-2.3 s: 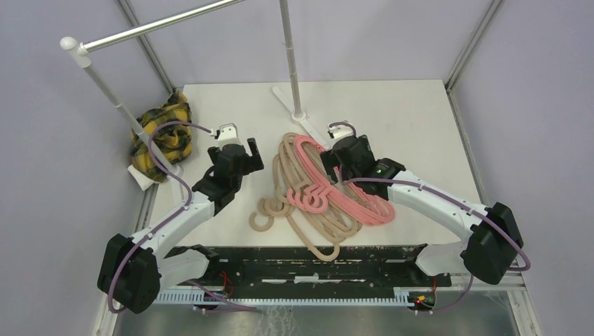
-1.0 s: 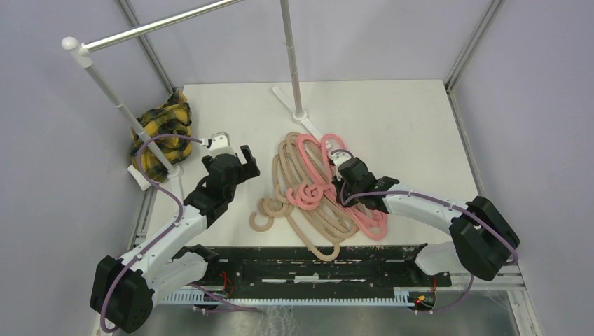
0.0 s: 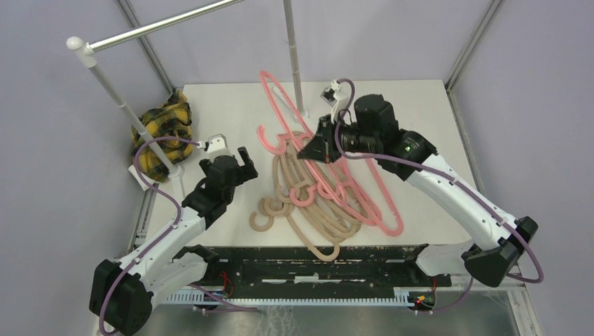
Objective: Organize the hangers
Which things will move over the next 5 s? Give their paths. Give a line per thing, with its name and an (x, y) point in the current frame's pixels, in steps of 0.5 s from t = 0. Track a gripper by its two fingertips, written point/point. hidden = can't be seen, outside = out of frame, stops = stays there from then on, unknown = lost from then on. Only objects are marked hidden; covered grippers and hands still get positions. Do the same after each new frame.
pink hanger: (297, 139) (254, 79) (255, 47) (260, 40) (269, 40) (281, 46) (267, 46) (271, 45) stops
robot's right gripper: (300, 154)/(301, 154) (252, 86)/(253, 86) (249, 48)/(249, 48) (255, 27)/(255, 28) (263, 31)/(266, 34) (274, 45)/(287, 56) (309, 56)/(332, 60) (340, 76)/(367, 78) (372, 182)/(393, 182) (368, 211)/(383, 212) (365, 215)/(379, 215)

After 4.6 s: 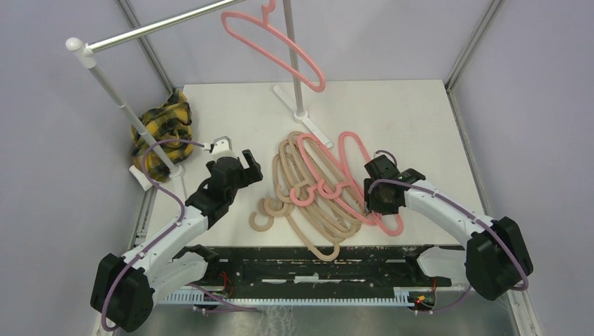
pink hanger: (366, 185) (366, 185) (385, 189) (367, 169) (305, 157) (239, 113) (220, 71) (227, 51) (244, 47) (246, 52) (244, 59)
robot's left gripper: (235, 172)/(258, 165) (235, 172)/(258, 165) (234, 173)/(257, 165) (232, 173)/(255, 165) (227, 174)/(251, 165) (225, 171)/(249, 162) stops
robot's right gripper: (366, 212)/(381, 213) (367, 216)/(378, 216) (372, 216)/(375, 217) (356, 196)/(359, 196) (306, 197)/(308, 197) (252, 165)/(254, 164) (217, 114)/(219, 113) (216, 77)/(219, 77) (232, 76)/(235, 77) (238, 79)/(255, 83) (278, 82)/(305, 77)

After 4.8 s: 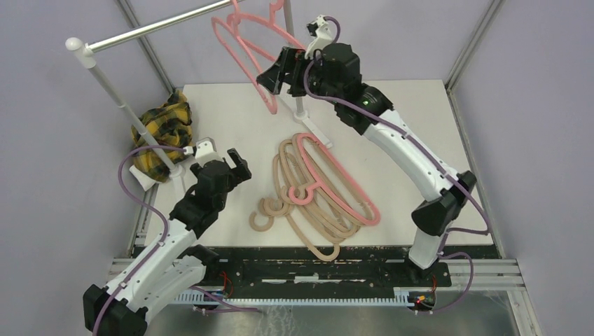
pink hanger: (277, 40) (277, 39) (279, 38) (279, 40) (292, 35) (281, 39) (281, 42) stops
pink hanger: (245, 60) (243, 57) (244, 54) (245, 56) (257, 50) (244, 55) (245, 54) (250, 52) stops
pink hanger: (333, 181) (333, 181) (333, 181) (336, 178) (334, 182) (324, 187) (297, 170) (271, 152) (245, 126) (221, 97) (213, 82)
white clothes rack: (198, 85) (198, 85) (198, 85) (198, 85) (211, 83) stops
robot's left gripper: (221, 171)/(244, 161) (218, 174)/(243, 164) (219, 175)/(244, 166) (219, 176)/(244, 166) (219, 176)/(244, 166) (218, 175)/(243, 166) (218, 180)/(242, 171) (217, 178)/(241, 169) (219, 179)/(241, 170) (212, 156)/(235, 145) (208, 152)/(232, 141)
robot's right gripper: (259, 78)/(283, 77) (312, 111)/(342, 100) (324, 201)/(341, 188) (329, 198)/(340, 193) (327, 197)/(328, 197) (317, 204)/(319, 203) (296, 177)/(298, 176) (267, 172)/(268, 172) (241, 143)/(242, 143) (212, 120)/(213, 120) (206, 104)/(207, 104)

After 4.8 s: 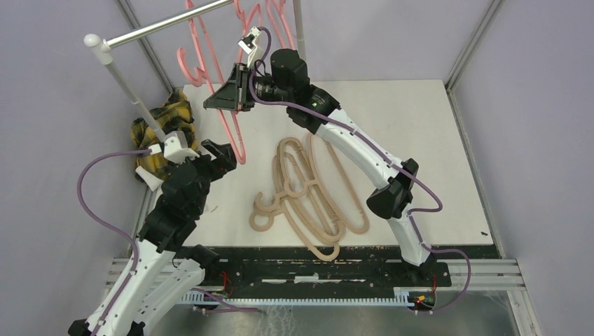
pink hanger: (248, 48) (248, 48) (248, 47) (249, 46) (254, 49) (256, 49) (257, 48) (257, 49) (258, 48) (277, 43) (292, 40)
pink hanger: (213, 81) (214, 84) (214, 87) (211, 90) (189, 81) (189, 62) (202, 50) (221, 44) (240, 38) (266, 38) (285, 40)
robot's left gripper: (210, 154)/(232, 143) (206, 147)/(229, 138) (217, 144)/(241, 135) (236, 144)/(237, 144) (214, 137)/(215, 137) (221, 117)/(221, 117) (229, 107)/(230, 107) (238, 94)/(239, 94) (252, 92)/(252, 91) (276, 82)/(276, 82) (284, 78)/(285, 78)
robot's right gripper: (207, 104)/(208, 103) (207, 103)/(208, 103) (204, 105)/(206, 105) (205, 113)/(207, 113) (227, 118)/(242, 111) (249, 128)/(266, 116) (274, 126)/(291, 114) (296, 129)/(314, 117) (315, 129)/(335, 116) (326, 126)/(350, 115) (328, 124)/(353, 113)

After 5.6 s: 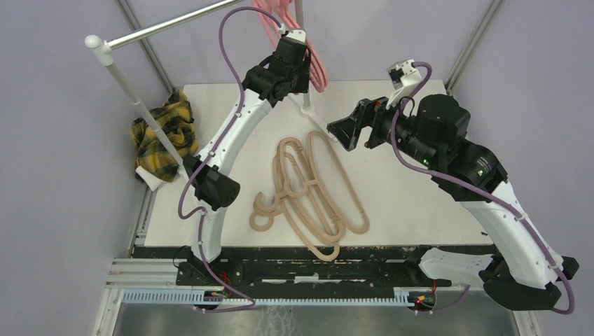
pink hanger: (299, 40) (297, 37) (293, 40) (290, 42) stops
pink hanger: (287, 42) (279, 45) (280, 45) (278, 47) stops
tan hanger: (330, 183) (330, 183) (330, 183) (330, 183) (330, 183) (330, 183) (331, 182) (333, 182) (334, 180) (321, 163) (308, 147)
robot's left gripper: (287, 82)/(304, 84) (283, 82)/(312, 86) (280, 86)/(309, 91) (274, 122)/(301, 129) (256, 165)/(281, 171) (254, 176)/(278, 176) (254, 180)/(277, 179) (253, 183)/(276, 182) (253, 182)/(275, 181) (267, 174)/(288, 177) (287, 172)/(306, 178)
robot's right gripper: (329, 123)/(356, 113) (329, 126)/(355, 117) (327, 128)/(354, 118) (325, 133)/(351, 124) (319, 165)/(337, 159) (308, 175)/(318, 174) (305, 167)/(313, 166) (312, 168)/(320, 166) (317, 165)/(319, 165) (313, 115)/(316, 116) (301, 115)/(303, 117)

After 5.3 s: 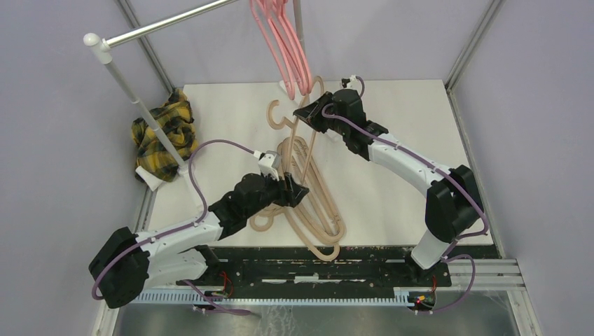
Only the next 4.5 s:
tan hanger: (300, 136) (266, 128) (230, 104) (219, 66) (221, 37) (240, 39) (237, 46) (232, 51) (230, 54) (238, 57)
robot's left gripper: (293, 184)/(308, 188) (271, 180)/(272, 180) (240, 162)/(241, 161) (230, 108)/(231, 108) (237, 97)/(237, 97) (255, 95)/(256, 95) (242, 107)/(271, 105) (237, 156)/(264, 158) (238, 178)/(263, 181) (240, 178)/(265, 180)
robot's right gripper: (296, 112)/(298, 115) (301, 116)/(319, 129) (347, 138)/(374, 144) (356, 157)/(384, 161) (354, 163)/(382, 165) (351, 169)/(378, 170) (343, 174)/(369, 172) (298, 185)/(319, 178) (280, 181)/(297, 176) (290, 181)/(293, 181)

